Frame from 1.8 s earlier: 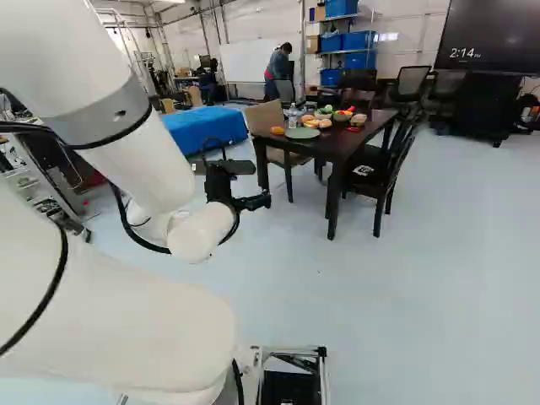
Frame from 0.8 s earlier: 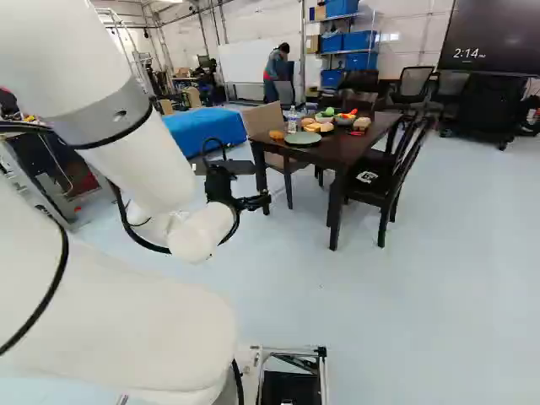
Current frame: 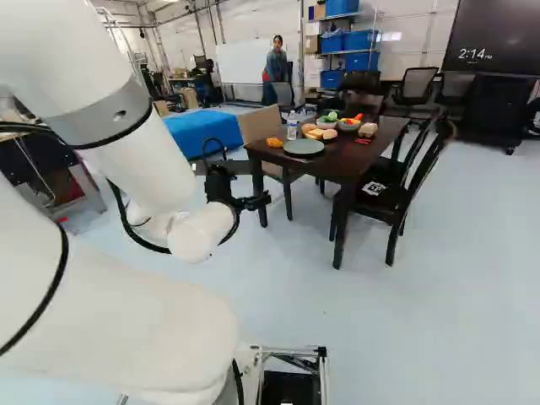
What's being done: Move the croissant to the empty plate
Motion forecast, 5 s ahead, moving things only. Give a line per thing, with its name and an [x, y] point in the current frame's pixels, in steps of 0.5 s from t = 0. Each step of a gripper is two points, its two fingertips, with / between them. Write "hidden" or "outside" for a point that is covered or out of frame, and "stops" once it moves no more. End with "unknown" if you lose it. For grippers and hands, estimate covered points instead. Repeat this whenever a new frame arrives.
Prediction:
golden croissant: [275, 143] [275, 147] [277, 152] [278, 157] [281, 163] [272, 168] [259, 175] [256, 182] stops
black robot gripper: [202, 197]/[265, 193] [202, 197]/[265, 193] [202, 197]/[265, 193] [202, 197]/[265, 193] [202, 197]/[265, 193] [202, 197]/[265, 193] [202, 197]/[265, 193] [202, 197]/[265, 193] [202, 197]/[265, 193] [207, 185]/[267, 182] [213, 170]/[269, 168]

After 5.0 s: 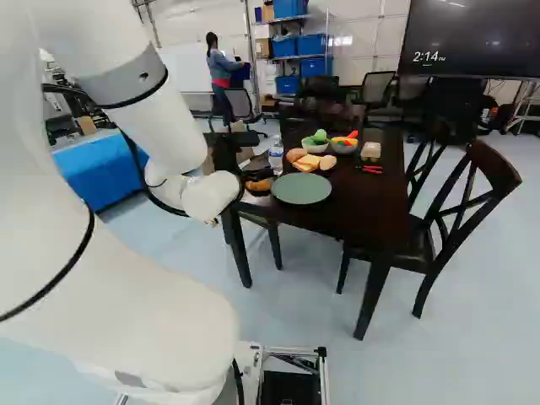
black robot gripper: [213, 170]/[269, 168] [218, 162]/[270, 159] [221, 156]/[271, 155] [224, 154]/[273, 154] [227, 158]/[273, 156] [229, 161]/[273, 159] [230, 163]/[273, 161] [231, 165]/[272, 163] [231, 167]/[270, 165] stops

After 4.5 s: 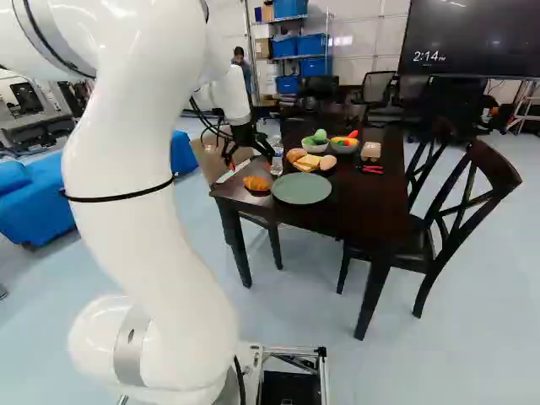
black robot gripper: [232, 170]/[269, 168] [232, 170]/[269, 168] [232, 171]/[269, 168] [233, 173]/[269, 166] [235, 176]/[267, 164] [237, 179]/[265, 161] [239, 180]/[263, 160] [239, 179]/[263, 158] [240, 178]/[264, 158] [240, 183]/[264, 164] [241, 187]/[265, 168]

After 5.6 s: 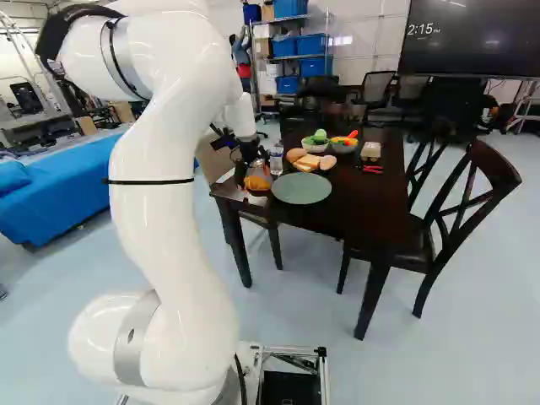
golden croissant: [256, 183] [256, 183] [256, 183] [256, 183] [257, 184] [257, 184] [257, 181] [256, 175] [262, 175] [274, 177] [288, 179]
black robot gripper: [242, 192]/[266, 173] [242, 191]/[266, 172] [244, 190]/[265, 173] [247, 189]/[263, 176] [249, 187]/[261, 177] [250, 186]/[261, 177] [250, 184]/[261, 174] [250, 178]/[260, 169] [255, 177]/[267, 168] [266, 180]/[279, 171] [279, 182]/[292, 173]

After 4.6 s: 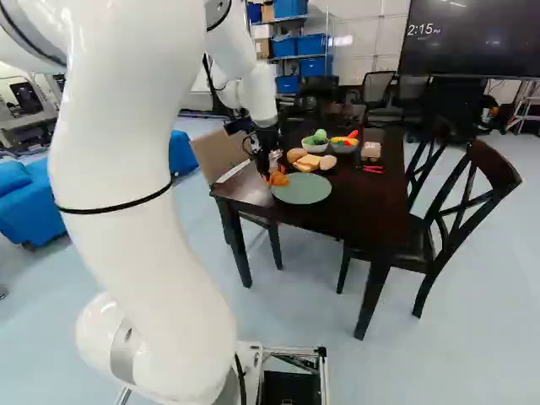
golden croissant: [277, 178] [290, 179] [305, 179] [308, 183] [307, 189] [304, 193] stops
black robot gripper: [268, 181]/[281, 171] [282, 182]/[295, 173] [296, 182]/[310, 173] [299, 186]/[314, 177] [299, 190]/[317, 178] [293, 193]/[321, 176] [291, 189]/[323, 171] [292, 179]/[323, 161] [291, 168]/[322, 148] [288, 167]/[318, 147] [277, 170]/[308, 149]

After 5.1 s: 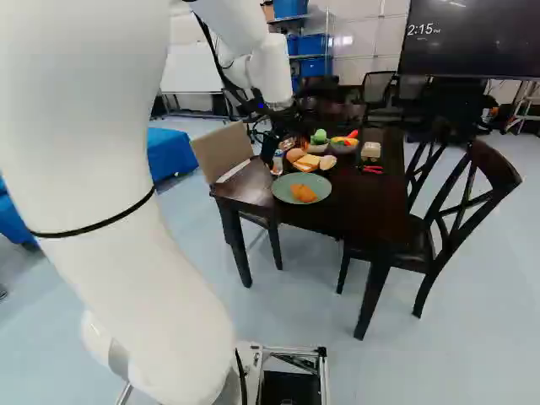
black robot gripper: [275, 170]/[305, 149] [255, 171]/[290, 151] [241, 173]/[278, 153] [237, 175]/[273, 154] [239, 177]/[273, 156] [240, 180]/[275, 159] [238, 180]/[276, 164] [235, 180]/[277, 169] [230, 183]/[277, 174] [220, 187]/[274, 180] [210, 192]/[271, 187]

